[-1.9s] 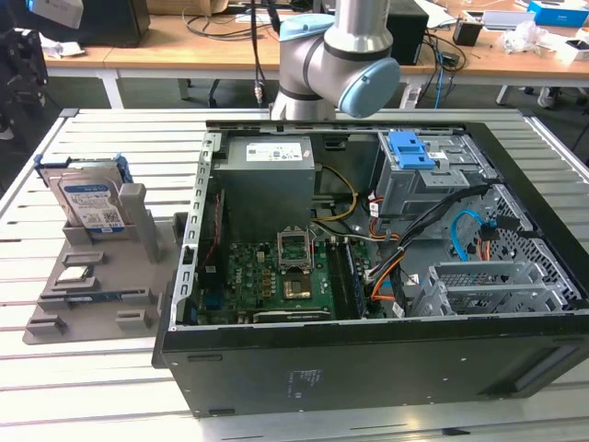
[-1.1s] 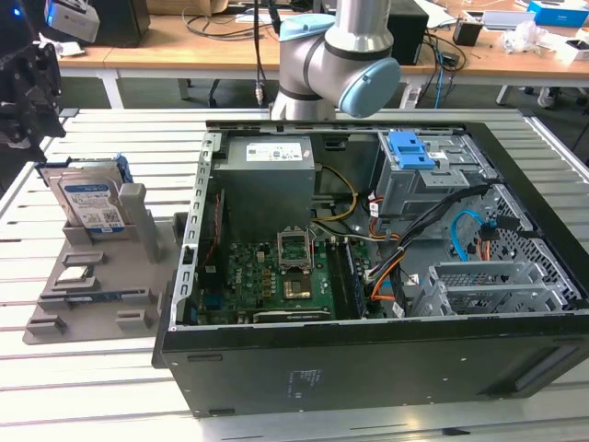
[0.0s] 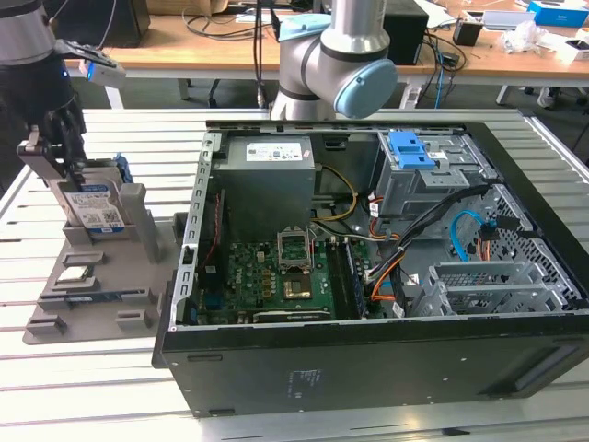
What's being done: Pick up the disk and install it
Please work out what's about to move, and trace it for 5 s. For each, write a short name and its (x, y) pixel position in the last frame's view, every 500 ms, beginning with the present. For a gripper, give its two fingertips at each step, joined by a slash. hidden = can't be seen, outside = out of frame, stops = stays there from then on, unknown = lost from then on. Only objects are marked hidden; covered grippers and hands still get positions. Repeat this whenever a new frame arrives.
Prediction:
hard disk in blue caddy: (92, 197) (92, 197) (92, 197) (93, 196) (93, 195) (92, 194) (91, 192) (91, 191) (90, 189) (89, 184) (87, 180)
black robot gripper: (70, 189)/(81, 169) (72, 192)/(82, 173) (74, 194)/(82, 177) (76, 193)/(81, 180) (77, 192)/(81, 182) (77, 190)/(80, 181) (76, 189)/(80, 179) (75, 187)/(79, 178) (74, 185)/(78, 176) (71, 180)/(76, 171) (69, 175)/(74, 166)

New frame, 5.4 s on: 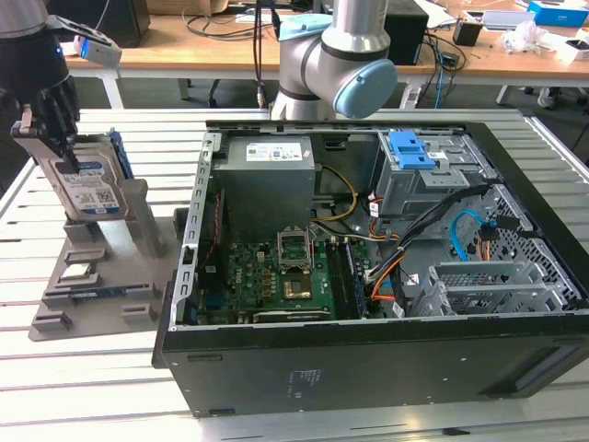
hard disk in blue caddy: (86, 177) (84, 173) (83, 168) (81, 163) (79, 158) (76, 150) (74, 141) (71, 134) (68, 124) (65, 115) (61, 104)
black robot gripper: (67, 170)/(72, 161) (66, 167)/(70, 158) (64, 162)/(68, 153) (61, 156)/(66, 147) (58, 149)/(63, 139) (54, 140)/(59, 131) (50, 131)/(55, 122) (46, 122)/(52, 113) (41, 112)/(47, 103) (36, 102)/(42, 93) (31, 91)/(37, 82)

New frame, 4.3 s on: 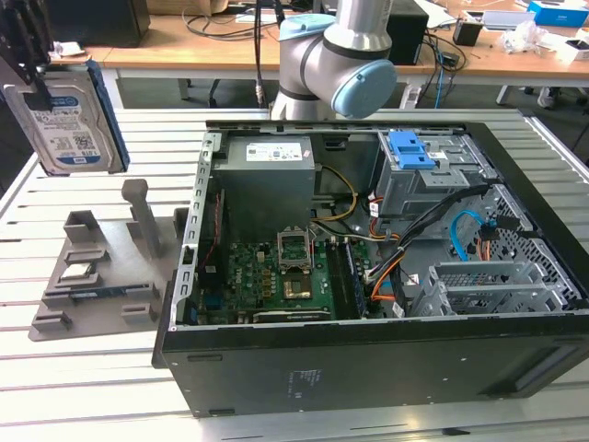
hard disk in blue caddy: (66, 119) (62, 108) (59, 98) (55, 87) (52, 79) (50, 71) (48, 65) (45, 58) (43, 51) (41, 45) (40, 39)
black robot gripper: (39, 106)/(44, 97) (33, 95)/(39, 86) (27, 84)/(34, 75) (21, 72)/(28, 64) (17, 63)/(24, 54) (12, 53)/(19, 44) (9, 41)/(14, 34) (5, 30)/(10, 23) (1, 19)/(5, 12) (0, 12)/(2, 5) outside

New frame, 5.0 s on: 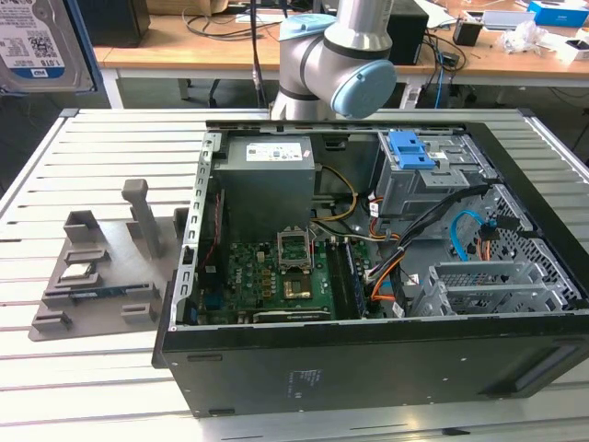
hard disk in blue caddy: (40, 39) (38, 33) (37, 28) (36, 20) (35, 18) (38, 19) (52, 20) (79, 21) (115, 22) (150, 22) (184, 22)

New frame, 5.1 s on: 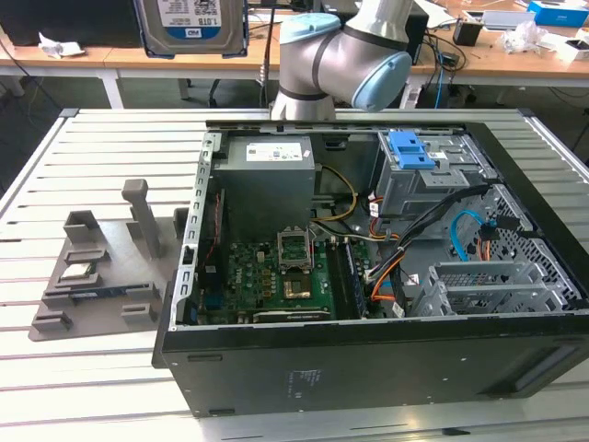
hard disk in blue caddy: (190, 22) (223, 22) (271, 22) (300, 22) (328, 22) (356, 22) (384, 23) (411, 23) (436, 24) (455, 25) (468, 28)

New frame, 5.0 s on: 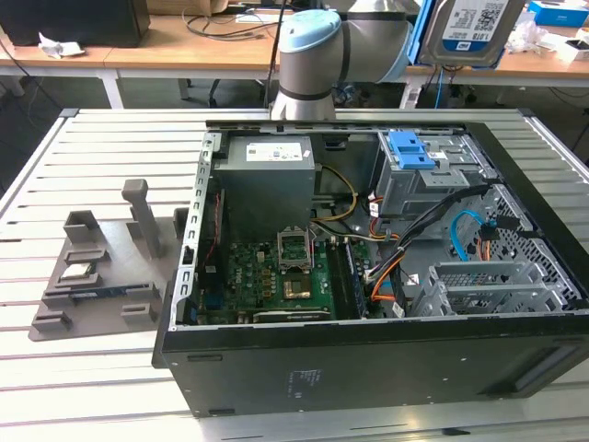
hard disk in blue caddy: (468, 28) (472, 32) (478, 35) (486, 39) (492, 41) (498, 43) (504, 46) (509, 49) (514, 52) (518, 55) (523, 60)
black robot gripper: outside outside outside outside outside (516, 1)/(510, 0) (520, 4)/(513, 1) (526, 9)/(519, 4) (532, 14)/(524, 7) (537, 18)/(529, 11) (545, 25)/(536, 17)

